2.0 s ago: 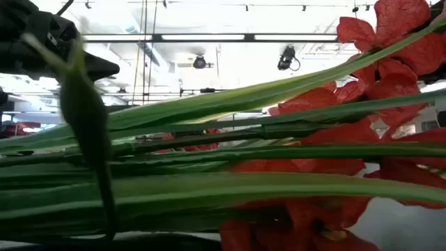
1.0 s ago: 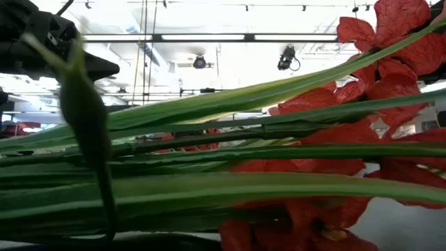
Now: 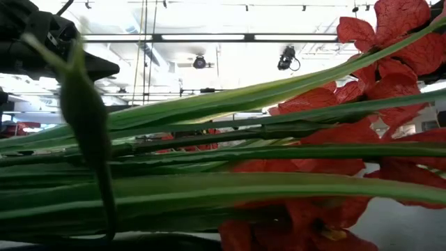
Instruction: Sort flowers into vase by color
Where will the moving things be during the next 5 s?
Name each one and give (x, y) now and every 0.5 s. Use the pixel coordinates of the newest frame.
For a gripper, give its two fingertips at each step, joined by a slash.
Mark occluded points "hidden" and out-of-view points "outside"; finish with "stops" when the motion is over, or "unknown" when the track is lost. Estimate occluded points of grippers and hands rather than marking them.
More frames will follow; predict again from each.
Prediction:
left gripper: (119, 68)/(118, 70) (119, 68)/(118, 70) (119, 68)/(118, 70) (119, 68)/(118, 70) (120, 64)/(118, 67) (120, 50)/(118, 54) (122, 52)/(120, 56) (129, 60)/(127, 63) (139, 37)/(137, 40) (146, 36)/(143, 41) (151, 55)/(146, 63)
right gripper: (362, 70)/(364, 73) (362, 70)/(364, 73) (362, 70)/(364, 73) (362, 70)/(364, 73) (361, 66)/(362, 70) (349, 47)/(349, 51) (342, 37)/(343, 41) (339, 36)/(336, 42) (310, 19)/(309, 29) (312, 32)/(315, 43) (338, 68)/(347, 79)

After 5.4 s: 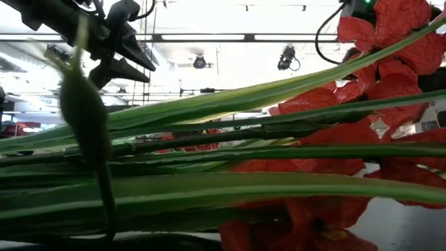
dark tulip: hidden hidden hidden hidden hidden hidden hidden hidden (337, 47) (337, 54) (336, 66)
right gripper: (359, 98)/(373, 108) (370, 121)/(387, 128) (384, 139)/(401, 144) (398, 150)/(411, 152) (404, 154)/(412, 155) (391, 144)/(395, 146) (333, 85)/(337, 86) (335, 66)/(339, 67) (337, 46)/(341, 48) (335, 45)/(340, 46) (332, 55)/(337, 56)

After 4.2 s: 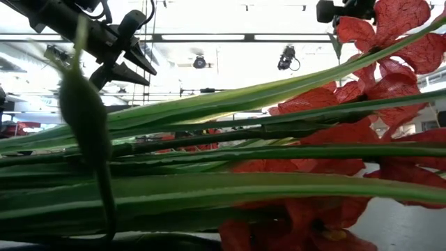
dark tulip: (337, 47) (336, 59) (335, 71) (334, 82) (332, 87) stops
left gripper: (156, 74)/(150, 84) (156, 74)/(150, 85) (156, 74)/(149, 85) (157, 73)/(150, 83) (162, 58)/(155, 67) (158, 37)/(152, 46) (141, 47)/(136, 55) (122, 61)/(117, 68) (123, 63)/(106, 63) (141, 66)/(117, 79) (125, 73)/(88, 99)
right gripper: (337, 38)/(341, 40) (334, 49)/(339, 50) (331, 59)/(336, 61) (327, 68)/(342, 72) (330, 73)/(350, 76) (302, 68)/(316, 73) (245, 72)/(256, 84) (207, 90)/(230, 109) (206, 81)/(224, 96) (272, 75)/(290, 77) (327, 30)/(348, 55)

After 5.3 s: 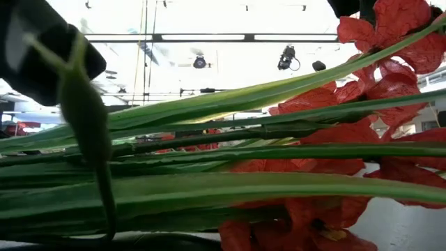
red flower bunch with long green leaves: (240, 152) (240, 152) (258, 159) (254, 98) (247, 22) (236, 18) (220, 10) (147, 8) (167, 8) (181, 12) (205, 19)
left gripper: (105, 68)/(52, 103) (118, 119)/(49, 143) (63, 178)/(17, 192) (70, 129)/(45, 143) (183, 40)/(171, 43) (178, 36)/(169, 41) (172, 29)/(165, 36) (169, 8)/(165, 12) (185, 7)/(180, 10) (194, 9)/(188, 12) (181, 15)/(174, 18)
right gripper: (341, 20)/(366, 38) (352, 6)/(390, 21) (354, 10)/(397, 24) (362, 17)/(394, 42) (362, 27)/(373, 52) (345, 21)/(363, 34) (327, 13)/(350, 17) (309, 6)/(324, 10) outside outside (260, 1)/(266, 1)

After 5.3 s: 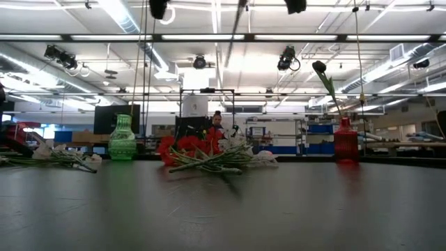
red flower bunch with long green leaves: (236, 21) (265, 17) (306, 22) (346, 24) (342, 36) (339, 48) (337, 61) (338, 71) (346, 78) stops
left gripper: (164, 14)/(157, 18) (128, 15)/(122, 18) stops
right gripper: (245, 1)/(251, 0) (268, 1)/(272, 0) (301, 13)/(307, 14) (343, 24)/(348, 27) (339, 41)/(344, 42) (335, 55)/(340, 57) (331, 68)/(336, 69) (333, 72)/(340, 73) (345, 64)/(359, 64) (330, 13)/(339, 22) (321, 24)/(336, 29)

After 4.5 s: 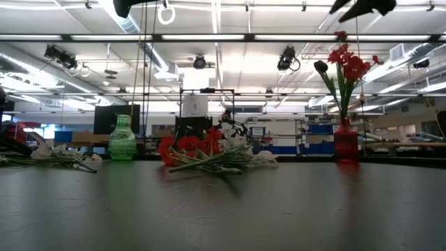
flower with long thin stem: hidden hidden hidden hidden hidden hidden hidden hidden hidden (324, 10) (208, 17)
right gripper: (330, 13)/(339, 22) (321, 24)/(336, 29) (312, 34)/(333, 36) (337, 32)/(357, 34) (413, 10)/(422, 18) outside outside outside outside (343, 7)/(347, 13) (265, 1)/(270, 3)

